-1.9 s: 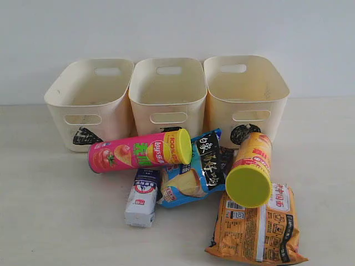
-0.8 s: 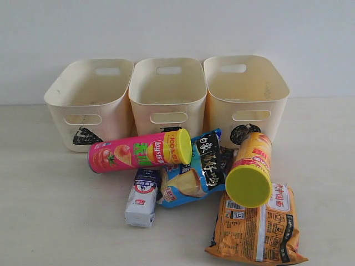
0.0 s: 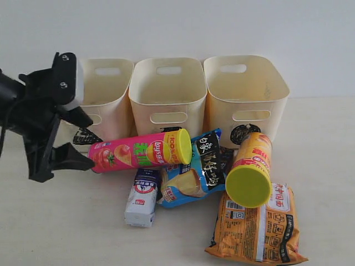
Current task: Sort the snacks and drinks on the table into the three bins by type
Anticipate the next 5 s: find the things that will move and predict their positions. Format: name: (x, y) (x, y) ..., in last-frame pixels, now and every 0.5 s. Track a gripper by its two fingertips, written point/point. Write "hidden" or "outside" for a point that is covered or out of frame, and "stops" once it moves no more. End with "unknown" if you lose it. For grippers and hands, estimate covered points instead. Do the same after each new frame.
pink chips can: (140, 151) (140, 151) (139, 151) (139, 151) (139, 151) (144, 137) (133, 94) (94, 32) (91, 25) (92, 35) (95, 72)
robot's left gripper: (91, 127)/(92, 166) (119, 128)/(121, 169) (131, 133)/(132, 170) (128, 142)/(129, 177) (127, 144)/(128, 172) (128, 131)/(129, 160) (121, 101)/(126, 132) (75, 23)/(107, 36) (71, 37)/(100, 43) (76, 52)/(103, 57) (79, 73)/(105, 76)

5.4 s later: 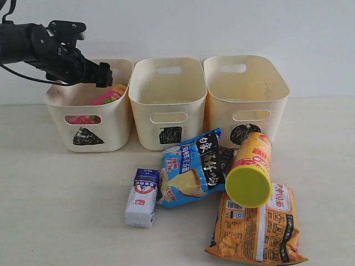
yellow chips can: (251, 168) (251, 168) (251, 168) (251, 168) (251, 168) (251, 168) (251, 168) (249, 168) (247, 168) (254, 149) (257, 110)
robot's left gripper: (76, 78)/(111, 83) (81, 60)/(83, 61) (105, 77)/(107, 78) (160, 96)/(161, 98) (225, 134)/(227, 136) (241, 139)/(247, 144) (251, 132)/(295, 168) (247, 145)/(286, 182) (239, 157)/(268, 186) (241, 158)/(265, 185) (256, 103)/(287, 130)

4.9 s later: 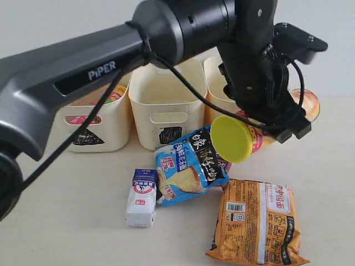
yellow chips can: (265, 125) (215, 62) (127, 45) (80, 58) (89, 55) (94, 60) (95, 77) (102, 92) (109, 94) stops
robot's left gripper: (256, 113)/(287, 139) (205, 48)/(238, 67) (116, 40)/(147, 53) (67, 51)/(98, 60) (77, 50)/(105, 57) (82, 58)/(109, 64) (82, 68)/(108, 75) (77, 74)/(108, 83) (74, 64)/(82, 67) (60, 70)/(62, 71) (34, 90)/(36, 91)

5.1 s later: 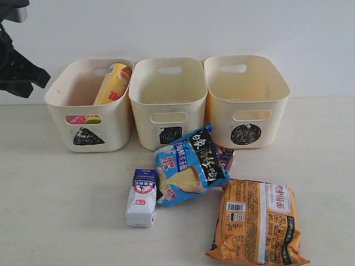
robot's left gripper: (27, 94)/(29, 94) outside outside outside outside outside outside stops

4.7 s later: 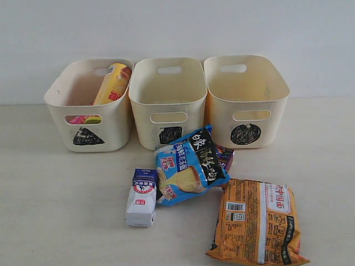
orange noodle packet: (258, 223) (258, 223) (258, 223) (258, 223) (254, 223) (232, 223) (221, 212) (238, 169) (255, 126) (270, 68) (256, 46)
blue noodle packet: (189, 166) (189, 166) (189, 166) (189, 166) (188, 166) (185, 164) (182, 163) (185, 164) (187, 165) stops
robot's right gripper: outside (344, 131)/(344, 131) (301, 165)/(301, 165) (286, 174)/(325, 189) (261, 207)/(305, 222) (227, 203)/(264, 224) (237, 214)/(253, 224) (282, 191)/(293, 200) (282, 139)/(290, 149) (289, 55)/(297, 65) (271, 28)/(283, 34)

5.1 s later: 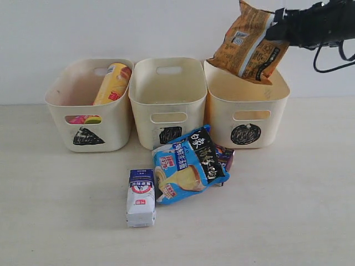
orange noodle packet: (252, 44) (242, 65) (240, 98) (240, 104) stops
blue noodle packet: (188, 165) (188, 165) (188, 165) (188, 165) (188, 165) (188, 165) (188, 165) (188, 165) (188, 166) (188, 167) (185, 156)
robot's right gripper: (266, 34)/(279, 39) (252, 52)/(267, 53) (247, 43)/(266, 42) (276, 52)/(276, 52) (294, 86)/(294, 86) (261, 134)/(261, 134) (209, 158)/(240, 155) (192, 152)/(223, 152) (180, 160)/(210, 158) (190, 160)/(198, 159) (188, 132)/(195, 132)

